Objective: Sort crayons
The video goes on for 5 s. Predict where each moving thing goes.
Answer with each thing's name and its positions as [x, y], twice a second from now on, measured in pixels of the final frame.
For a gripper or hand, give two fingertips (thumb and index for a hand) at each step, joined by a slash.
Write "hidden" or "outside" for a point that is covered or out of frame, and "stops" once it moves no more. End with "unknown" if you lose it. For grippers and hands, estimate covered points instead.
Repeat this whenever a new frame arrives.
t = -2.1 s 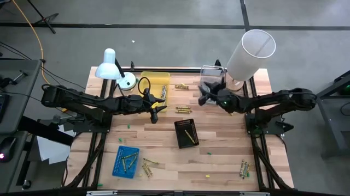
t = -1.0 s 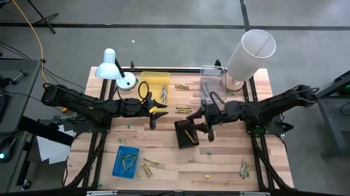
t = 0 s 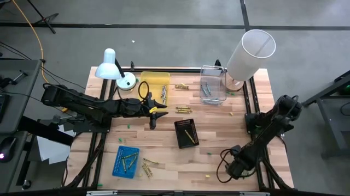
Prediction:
robot's right gripper: [240, 169]/[246, 167] [239, 170]/[244, 168] [232, 167]/[237, 165] [243, 168]/[248, 166] [241, 168]/[246, 166] [247, 168]/[252, 166] [245, 168]/[250, 166] [241, 166]/[246, 164] [245, 166]/[250, 163] [239, 161]/[244, 159] [242, 161]/[247, 160]

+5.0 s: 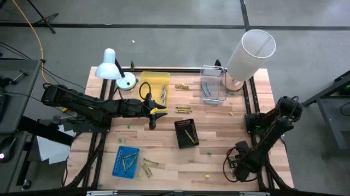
blue crayon: hidden hidden hidden hidden hidden hidden [227, 130] [198, 126] [187, 110] [190, 106] [191, 101]
robot's left gripper: [167, 108]/[168, 113] [167, 108]/[168, 113] [167, 108]/[168, 113] [167, 108]/[168, 113] [167, 108]/[168, 113] [166, 104]/[167, 109] [163, 104]/[164, 110] [163, 110]/[164, 116] [163, 115]/[162, 122] [171, 106]/[172, 111] [170, 107]/[170, 113]
robot's right gripper: [242, 161]/[247, 160] [239, 164]/[245, 163] [238, 163]/[244, 162] [237, 163]/[242, 162] [237, 161]/[238, 161] [240, 154]/[240, 154] [227, 131]/[227, 131] [196, 127]/[196, 127] [186, 113]/[186, 113] [188, 109]/[188, 109] [195, 94]/[195, 94]

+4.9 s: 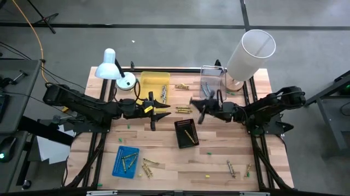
blue crayon: [190, 102] [196, 98] [202, 93] [207, 90] stops
robot's left gripper: [171, 107]/[171, 112] [169, 109]/[170, 114] [169, 109]/[170, 115] [169, 109]/[170, 115] [169, 109]/[169, 115] [168, 107]/[169, 113] [169, 110]/[169, 116] [166, 149]/[164, 155] [160, 165]/[158, 171] [158, 160]/[157, 166] [157, 161]/[155, 166]
robot's right gripper: [190, 101]/[190, 101] [211, 86]/[211, 86] [211, 85]/[212, 85] [209, 86]/[213, 85] [192, 100]/[195, 94] [189, 116]/[189, 108] stops

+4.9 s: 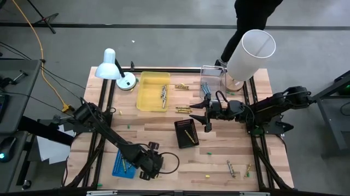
human hand: outside outside outside outside outside outside outside [288, 9]/[288, 14] [271, 11]/[269, 20] [264, 15]/[261, 22] [261, 18]/[256, 24]
robot's left gripper: [158, 160]/[156, 165] [156, 160]/[154, 164] [160, 150]/[160, 150] [139, 149]/[139, 149] [127, 161]/[127, 161] [127, 163]/[127, 163] [127, 163]/[125, 165] [149, 141]/[148, 147] [162, 120]/[163, 126] [162, 112]/[163, 118] [162, 112]/[163, 118]
robot's right gripper: [189, 115]/[190, 107] [189, 116]/[189, 107] [189, 116]/[189, 107] [189, 116]/[189, 108] [189, 116]/[189, 108] [189, 116]/[189, 107] [189, 116]/[189, 108] [189, 116]/[189, 107] [189, 116]/[189, 107] [189, 117]/[189, 108] [197, 131]/[197, 124]

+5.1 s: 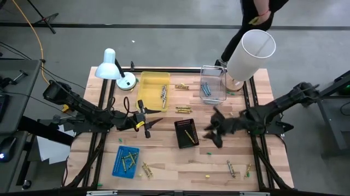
human hand: [261, 19]/[255, 24] [279, 12]/[276, 19] [302, 11]/[297, 15] [337, 16]/[333, 19] outside outside outside outside outside outside outside
robot's left gripper: [162, 112]/[163, 118] [162, 112]/[163, 118] [162, 112]/[163, 118] [162, 112]/[163, 118] [162, 112]/[163, 119] [162, 112]/[163, 118] [162, 112]/[163, 118] [162, 112]/[163, 119] [159, 110]/[161, 116] [158, 108]/[160, 115] [153, 114]/[154, 120]
robot's right gripper: [202, 136]/[203, 130] [234, 165]/[239, 161] [244, 175]/[251, 171] [244, 179]/[250, 174] [244, 175]/[249, 169] [242, 173]/[247, 167] [241, 172]/[245, 169] [244, 171]/[244, 171] [238, 165]/[238, 165] [215, 141]/[215, 141] [189, 124]/[189, 124]

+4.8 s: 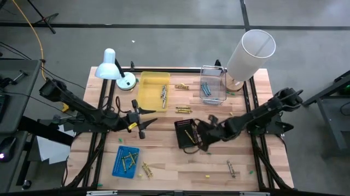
tan-wrapped crayon: hidden [182, 120] [185, 127] [187, 131] [184, 133] [185, 134] [188, 134] stops
robot's left gripper: [157, 112]/[158, 118] [152, 117]/[153, 124] [152, 116]/[153, 123] [154, 110]/[155, 117] [154, 110]/[155, 116] [154, 109]/[156, 115] stops
robot's right gripper: [199, 133]/[199, 133] [179, 120]/[179, 120] [185, 132]/[185, 132] [189, 136]/[189, 136] [188, 139]/[188, 136] [178, 118]/[180, 112] [179, 84]/[183, 80] [180, 86]/[182, 82] [182, 87]/[184, 84] [186, 90]/[188, 88] [188, 94]/[188, 94]

